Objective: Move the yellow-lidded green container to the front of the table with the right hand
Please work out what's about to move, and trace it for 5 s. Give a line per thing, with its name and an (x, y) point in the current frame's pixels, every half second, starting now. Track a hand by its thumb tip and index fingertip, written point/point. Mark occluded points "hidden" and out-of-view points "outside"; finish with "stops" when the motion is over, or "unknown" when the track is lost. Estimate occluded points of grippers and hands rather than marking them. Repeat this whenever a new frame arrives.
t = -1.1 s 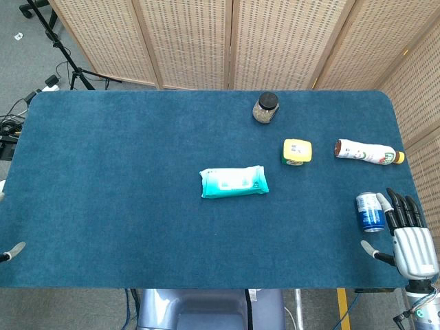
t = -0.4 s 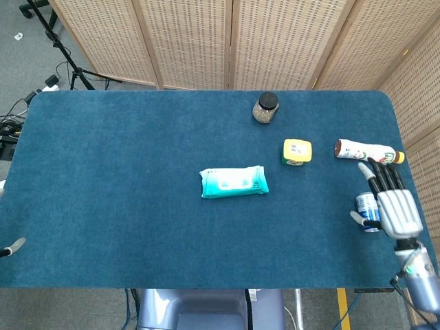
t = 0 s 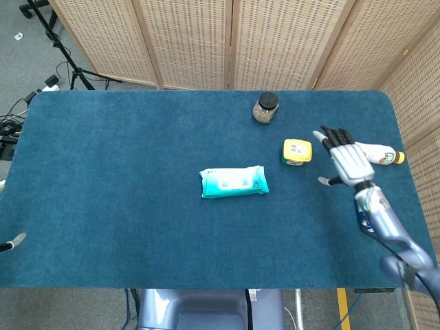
yellow-lidded green container: (297, 152) (297, 152) (297, 152) (298, 151) (301, 175) (305, 209) (303, 219) (302, 223) (302, 223) (301, 223) (298, 228)
right robot hand: (319, 179)/(314, 132) (298, 170)/(292, 128) (290, 166)/(285, 129) (290, 163)/(287, 134) (296, 187)/(292, 159) (305, 221)/(297, 192) (308, 234)/(297, 200) (313, 239)/(296, 198) (304, 241)/(284, 202) (294, 237)/(280, 209) (291, 239)/(283, 221)

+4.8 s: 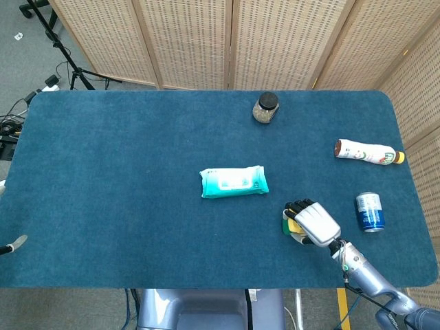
yellow-lidded green container: (300, 223) (296, 236) (293, 232) (291, 226) (291, 226) (292, 226) (293, 226) (294, 229) (289, 241) (291, 238) (297, 230)
right robot hand: (291, 234)/(284, 215) (291, 247)/(282, 229) (291, 243)/(272, 218) (293, 233)/(267, 195) (290, 247)/(270, 205) (289, 242)/(272, 202) (289, 242)/(276, 204) (290, 245)/(280, 216) (288, 256)/(272, 229) (286, 248)/(268, 218) (288, 231)/(270, 199)

